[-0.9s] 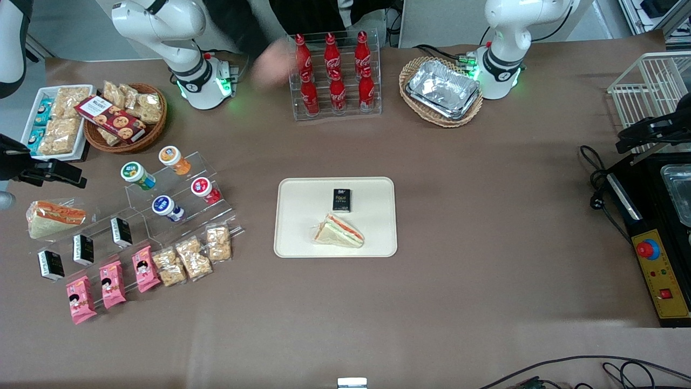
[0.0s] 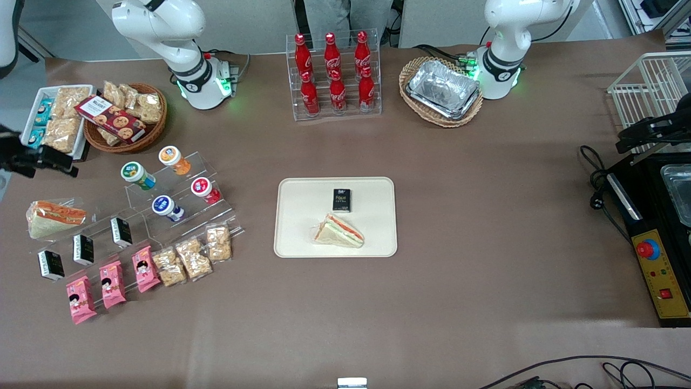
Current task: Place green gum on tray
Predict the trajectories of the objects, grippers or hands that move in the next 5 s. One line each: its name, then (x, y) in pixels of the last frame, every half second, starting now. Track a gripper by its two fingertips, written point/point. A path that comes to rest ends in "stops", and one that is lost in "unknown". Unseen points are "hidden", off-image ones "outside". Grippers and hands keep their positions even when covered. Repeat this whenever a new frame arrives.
green gum bottle: (138, 175) (138, 175) (138, 175) (138, 175) (138, 175) (138, 175) (136, 172) (124, 157) (111, 142) (218, 143) (269, 177)
gripper: (38, 173)/(77, 173) (70, 132)/(105, 129) (85, 125)/(119, 122) (107, 152)/(139, 150) (113, 164)/(144, 162) (119, 171)/(149, 170) (129, 173)/(147, 172) (122, 171)/(141, 170) (95, 136)/(118, 134) (207, 133)/(229, 135) (260, 171)/(278, 173)

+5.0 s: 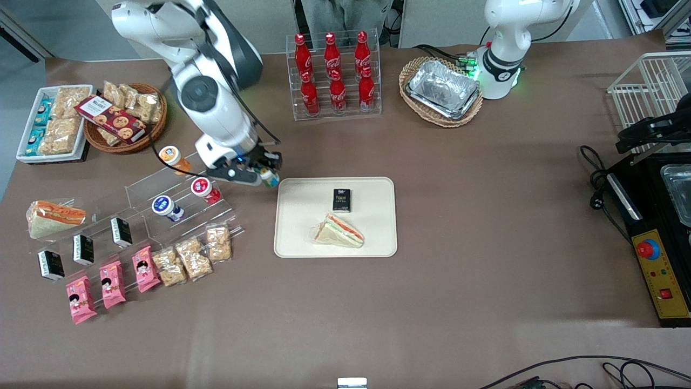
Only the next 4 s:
green gum bottle: (268, 176) (282, 189) stops
gripper: (257, 169)/(276, 171) (278, 183)/(295, 186) (281, 190)/(298, 192) (279, 190)/(301, 194) (267, 193)/(294, 198) (201, 173)/(235, 179) (78, 181)/(115, 180) (27, 179)/(65, 176) (39, 183)/(77, 179)

